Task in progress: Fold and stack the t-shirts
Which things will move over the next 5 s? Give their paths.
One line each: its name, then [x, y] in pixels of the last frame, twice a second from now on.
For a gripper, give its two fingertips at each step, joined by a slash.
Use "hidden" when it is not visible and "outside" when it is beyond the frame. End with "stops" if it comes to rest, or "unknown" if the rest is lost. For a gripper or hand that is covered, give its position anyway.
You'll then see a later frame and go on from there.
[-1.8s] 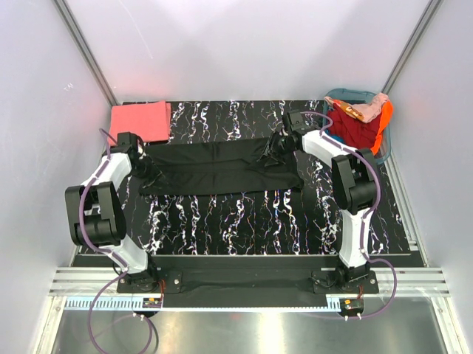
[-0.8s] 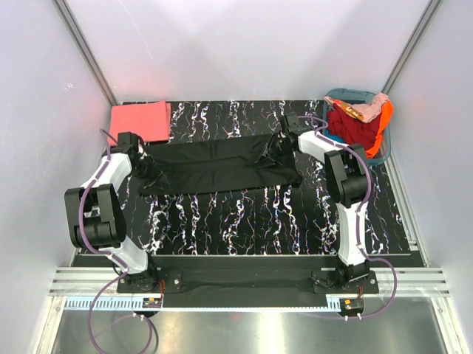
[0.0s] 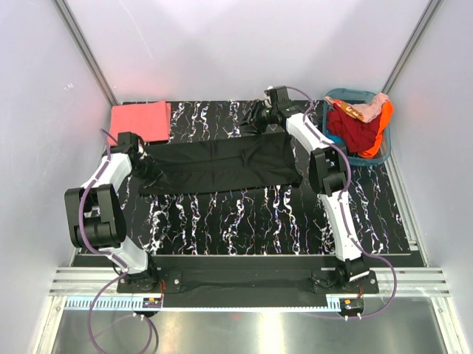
black t-shirt: [222, 165] [222, 165] [222, 165] [222, 165] [228, 160] [234, 153] [235, 152] [244, 163] [249, 171] [246, 174] [242, 175]
left gripper: [145, 187]/[167, 181] [158, 173]/[178, 170] [164, 167]/[182, 167] [161, 181]/[176, 178] [167, 180]/[182, 178] [186, 165]/[200, 168] [188, 166]/[202, 171] [205, 193]/[221, 197] [214, 209]/[231, 211] [203, 199]/[218, 198] [194, 193]/[208, 191]
right gripper: [239, 125]/[248, 133] [254, 135]/[268, 144] [253, 139]/[272, 159] [255, 148]/[277, 172] [263, 135]/[287, 154] [267, 120]/[291, 126] [288, 155]/[307, 157] [287, 163]/[306, 167] [282, 163]/[301, 168] [265, 143]/[285, 149] [247, 130]/[269, 136]

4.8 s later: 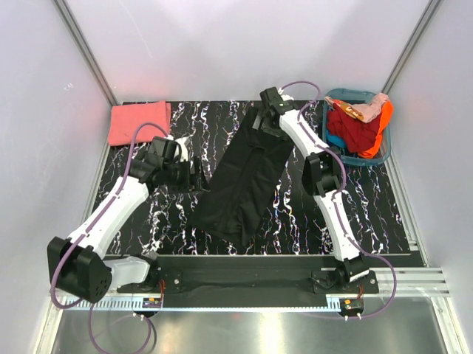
black t-shirt: [245, 176] [237, 174] [232, 173] stops
left gripper: [196, 192]/[209, 190] [192, 195]/[205, 193] [194, 204]/[208, 201] [208, 219]/[223, 217] [220, 233]/[237, 231] [225, 225]/[242, 224] [228, 224]/[244, 222] [225, 224]/[241, 222] [215, 227]/[232, 226] [213, 228]/[230, 227] [201, 226]/[217, 222]
right gripper: [253, 129]/[275, 136] [235, 133]/[256, 138] [233, 149]/[252, 152] [255, 182]/[273, 186] [277, 215]/[293, 219] [279, 218]/[297, 223] [280, 220]/[297, 225] [281, 223]/[297, 228] [275, 223]/[290, 227] [267, 226]/[283, 230] [256, 233]/[270, 239]

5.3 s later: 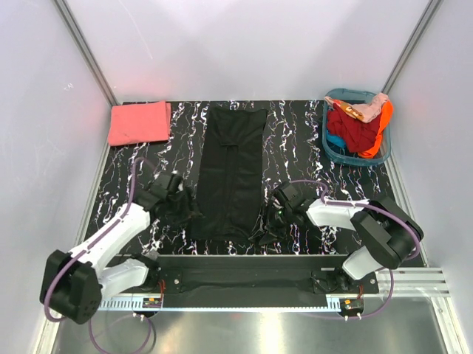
black t-shirt: [231, 174] [231, 174] [231, 174] [231, 174] [235, 186] [236, 170] [236, 161] [236, 158] stops
left gripper: [188, 223]/[203, 216] [180, 238]/[195, 230] [185, 239]/[199, 232] [191, 238]/[197, 235] [196, 247]/[200, 244] [205, 202]/[209, 199] [205, 168]/[208, 165] [206, 160]/[210, 157] [205, 154]/[212, 151] [203, 148]/[219, 145] [205, 180]/[221, 176]
right gripper: [250, 238]/[262, 245] [250, 238]/[261, 242] [249, 237]/[259, 242] [251, 240]/[258, 241] [264, 245]/[270, 247] [268, 203]/[273, 206] [263, 167]/[268, 169] [260, 155]/[264, 156] [260, 150]/[268, 152] [261, 143]/[275, 149] [262, 171]/[275, 174]

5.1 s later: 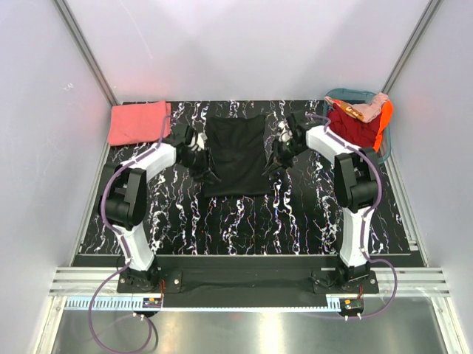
black t-shirt: [236, 157] [236, 159] [232, 166] [229, 173] [228, 174] [228, 174] [228, 174] [226, 177] [229, 194] [230, 188] [230, 182]
left gripper: [205, 184]/[221, 181] [208, 200]/[218, 197] [200, 213]/[212, 209] [192, 226]/[207, 221] [191, 226]/[205, 219] [191, 221]/[204, 214] [195, 219]/[201, 216] [191, 218]/[196, 216] [187, 228]/[192, 226] [189, 199]/[194, 196] [192, 173]/[197, 170]
right gripper: [262, 175]/[275, 177] [263, 198]/[272, 198] [260, 202]/[270, 204] [257, 206]/[268, 210] [258, 208]/[267, 211] [259, 210]/[267, 212] [259, 211]/[265, 212] [261, 210]/[267, 211] [266, 220]/[272, 221] [266, 188]/[271, 189] [258, 157]/[263, 158]

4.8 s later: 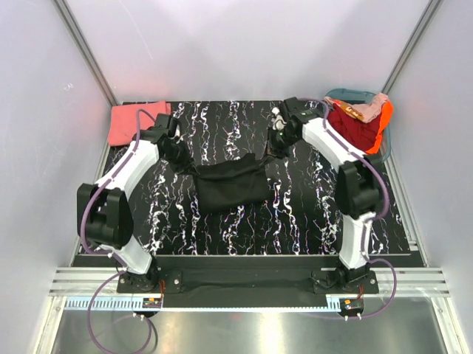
left gripper: [194, 175]/[198, 173] [190, 168]/[194, 165] [177, 142]/[190, 134] [193, 169]/[207, 164] [190, 169]/[200, 164] [187, 162]/[201, 156] [194, 195]/[209, 189] [187, 197]/[203, 190] [178, 197]/[193, 188] [178, 180]/[193, 172] [186, 175]/[199, 169]
right gripper: [261, 161]/[266, 162] [251, 149]/[256, 151] [253, 139]/[264, 145] [236, 149]/[246, 151] [246, 148]/[255, 150] [253, 143]/[264, 145] [246, 178]/[260, 179] [245, 181]/[257, 182] [232, 185]/[244, 186] [234, 190]/[247, 190] [241, 192]/[254, 191]

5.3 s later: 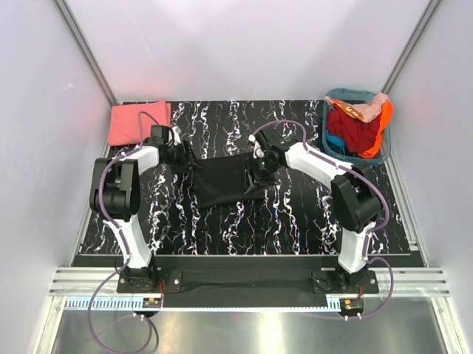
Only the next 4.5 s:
black t-shirt: [228, 180] [229, 178] [222, 168] [207, 150] [193, 134] [179, 126] [166, 117] [162, 118] [156, 119] [150, 123]
left gripper: [190, 173]/[202, 167] [197, 170]/[203, 167] [196, 157]/[201, 155] [191, 134]/[197, 133] [186, 114]/[191, 113] [174, 105]/[180, 104] [163, 96]/[168, 95] [159, 98]/[164, 96] [152, 97]/[157, 95] [148, 102]/[153, 100]
right gripper: [245, 193]/[258, 191] [253, 192]/[266, 191] [258, 198]/[272, 196] [261, 204]/[275, 204] [264, 208]/[278, 209] [263, 203]/[276, 205] [262, 198]/[274, 200] stops

